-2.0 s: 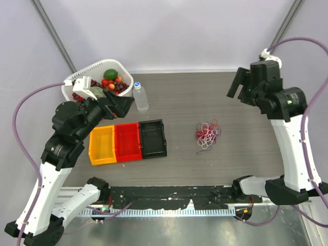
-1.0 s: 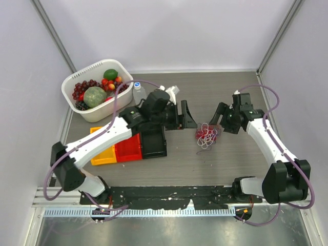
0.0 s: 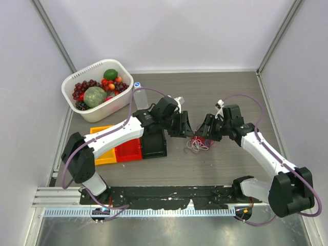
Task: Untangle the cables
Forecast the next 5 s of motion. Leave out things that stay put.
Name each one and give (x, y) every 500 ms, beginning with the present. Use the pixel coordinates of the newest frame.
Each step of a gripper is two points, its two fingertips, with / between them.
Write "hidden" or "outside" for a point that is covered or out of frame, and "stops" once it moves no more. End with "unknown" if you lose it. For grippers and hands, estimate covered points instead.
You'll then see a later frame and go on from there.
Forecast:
tangled cable bundle: (201, 143) (201, 141) (201, 141) (201, 141) (200, 141) (200, 140) (198, 138) (199, 136) (200, 130) (194, 129) (182, 137)
white cable: (197, 145) (197, 144) (196, 145) (196, 144) (196, 144) (195, 142) (193, 138) (193, 133) (203, 101) (198, 90) (195, 98)
red cable: (202, 141) (202, 139) (202, 140) (202, 140) (202, 140) (201, 139) (199, 138) (199, 136) (199, 129) (193, 128) (181, 136)
red cable: (202, 141) (203, 139) (202, 140) (202, 140) (202, 140) (201, 139) (200, 138) (199, 136) (199, 129) (193, 128) (180, 135)
robot's left gripper: (186, 137)/(194, 136) (196, 132)/(202, 131) (192, 135)/(198, 134) (188, 135)/(199, 134) (183, 132)/(196, 130) (187, 136)/(194, 134) (190, 133)/(191, 133) (199, 121)/(199, 121) (203, 60)/(203, 61) (203, 56)/(203, 56) (205, 66)/(206, 66)
robot's right gripper: (196, 134)/(203, 137) (209, 132)/(217, 135) (207, 134)/(214, 136) (205, 134)/(212, 137) (204, 134)/(212, 137) (203, 136)/(210, 138) (191, 138)/(201, 141) (197, 136)/(203, 138) (212, 136)/(219, 140) (211, 123)/(221, 127) (184, 135)/(193, 135)

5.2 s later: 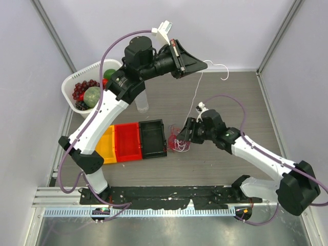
tangled cable bundle: (179, 140) (198, 128) (206, 124) (195, 136) (199, 135) (212, 132) (225, 130) (237, 132) stops
white cable: (195, 101) (199, 86) (190, 73) (193, 106) (184, 100) (165, 78) (147, 60) (139, 62) (103, 85) (163, 71) (175, 78)
red cable: (177, 139) (196, 128) (204, 125) (192, 136) (196, 135) (209, 132) (222, 129) (234, 131) (238, 131) (235, 131) (235, 131)
red cable: (176, 138) (192, 128) (201, 127) (190, 136) (194, 135) (205, 130) (216, 126) (228, 126) (234, 129) (232, 129) (231, 129)
robot's left gripper: (206, 65)/(207, 65) (202, 44)/(202, 43) (177, 23)/(176, 23) (198, 81)/(199, 81) (191, 77)/(191, 77) (166, 39)/(167, 39) (132, 20)/(132, 20) (117, 24)/(117, 24) (104, 25)/(104, 25) (156, 39)/(156, 38) (161, 58)/(161, 57)
robot's right gripper: (178, 137)/(186, 138) (213, 135)/(220, 140) (219, 132)/(229, 137) (208, 132)/(218, 136) (185, 133)/(193, 134) (210, 127)/(215, 130) (227, 130)/(235, 134) (243, 131)/(252, 137) (245, 131)/(254, 137) (223, 117)/(237, 123) (220, 121)/(232, 127)

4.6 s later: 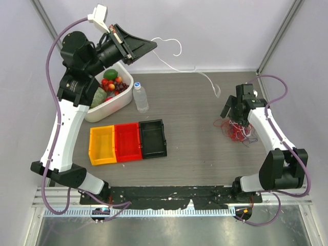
tangled cable bundle: (239, 131) (239, 131) (239, 131) (239, 131) (239, 131) (239, 131) (239, 131) (239, 131) (238, 130) (216, 137) (196, 144)
white cable: (183, 66) (171, 83) (163, 97) (160, 102) (154, 112) (153, 133) (153, 142) stops
red cable: (235, 131) (235, 131) (235, 131) (235, 131) (235, 131) (235, 131) (235, 131) (235, 131) (235, 129) (213, 138) (193, 146)
red cable: (231, 129) (231, 129) (231, 129) (231, 129) (231, 129) (231, 129) (231, 129) (231, 129) (231, 128) (208, 139) (187, 150)
robot's left gripper: (156, 44)/(157, 44) (159, 67)/(159, 67) (156, 67)/(156, 67) (154, 71)/(155, 70) (152, 86)/(152, 85) (147, 116)/(148, 116) (151, 133)/(151, 133) (146, 133)/(157, 130) (145, 126)/(156, 124) (149, 132)/(159, 133) (161, 134)/(170, 134)
robot's right gripper: (224, 117)/(238, 124) (218, 123)/(229, 128) (216, 123)/(226, 127) (215, 124)/(226, 129) (215, 125)/(225, 129) (215, 125)/(225, 129) (215, 126)/(225, 130) (214, 126)/(224, 130) (229, 113)/(239, 120) (227, 125)/(236, 131) (196, 132)/(206, 137)

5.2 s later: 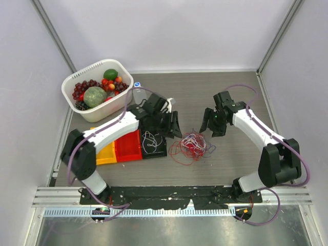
tangled cable bundle: (194, 146) (194, 146) (194, 146) (196, 147) (223, 148) (225, 147) stops
red cable: (191, 147) (191, 147) (191, 147) (192, 128) (210, 37) (201, 85) (149, 102) (149, 106) (140, 113) (137, 119) (142, 112)
red cable: (185, 151) (185, 151) (185, 152) (184, 152) (197, 154) stops
robot's left gripper: (174, 137)/(182, 136) (178, 142)/(184, 141) (186, 138)/(187, 138) (204, 126)/(205, 126) (208, 50)/(208, 50) (195, 60)/(195, 60) (161, 93)/(162, 93) (143, 97)/(143, 97) (136, 100)/(136, 100) (130, 108)/(130, 108) (138, 99)/(138, 99)
robot's right gripper: (201, 132)/(212, 136) (204, 138)/(215, 141) (197, 142)/(208, 146) (191, 142)/(201, 146) (221, 139)/(230, 145) (223, 130)/(234, 135) (219, 134)/(230, 138) (218, 138)/(229, 141) stops

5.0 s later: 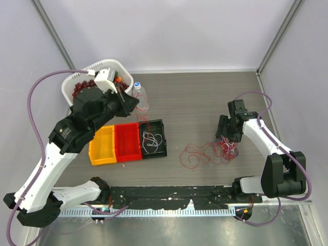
tangled cable bundle: (225, 148) (225, 148) (225, 148) (225, 148) (225, 148) (225, 148) (225, 148) (226, 148) (225, 149) (218, 148) (218, 148)
red cable: (142, 112) (141, 111) (157, 124) (169, 116) (147, 110) (130, 128) (128, 139) (128, 142) stops
robot's left gripper: (137, 99)/(138, 99) (133, 96)/(134, 96) (158, 113)/(159, 113) (164, 103)/(164, 103) (136, 93)/(137, 93) (130, 119)/(131, 119) (127, 130)/(128, 129) (128, 142)/(135, 139) (139, 133)/(151, 130) (187, 133)/(196, 140) (191, 150)/(198, 161)
robot's right gripper: (217, 138)/(229, 141) (217, 138)/(229, 141) (218, 137)/(229, 140) (218, 138)/(229, 141) (217, 137)/(229, 141) (217, 137)/(229, 140) (216, 137)/(228, 141) (223, 138)/(235, 141) (217, 139)/(228, 143) (211, 133)/(222, 137) (218, 140)/(229, 145)

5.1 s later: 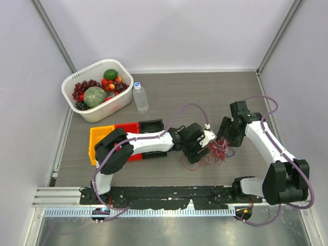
red cable: (196, 156) (200, 157) (202, 154) (208, 114) (172, 87) (155, 83) (133, 96) (135, 108) (134, 116) (131, 135) (128, 140)
robot's left gripper: (191, 150)/(198, 161) (191, 153)/(191, 154) (193, 149)/(193, 149) (197, 94)/(197, 95) (165, 57)/(166, 58) (132, 56)/(134, 56) (119, 76)/(120, 76) (116, 82)/(117, 82) (107, 94)/(108, 94) (105, 122)/(106, 122) (117, 133)/(118, 133)

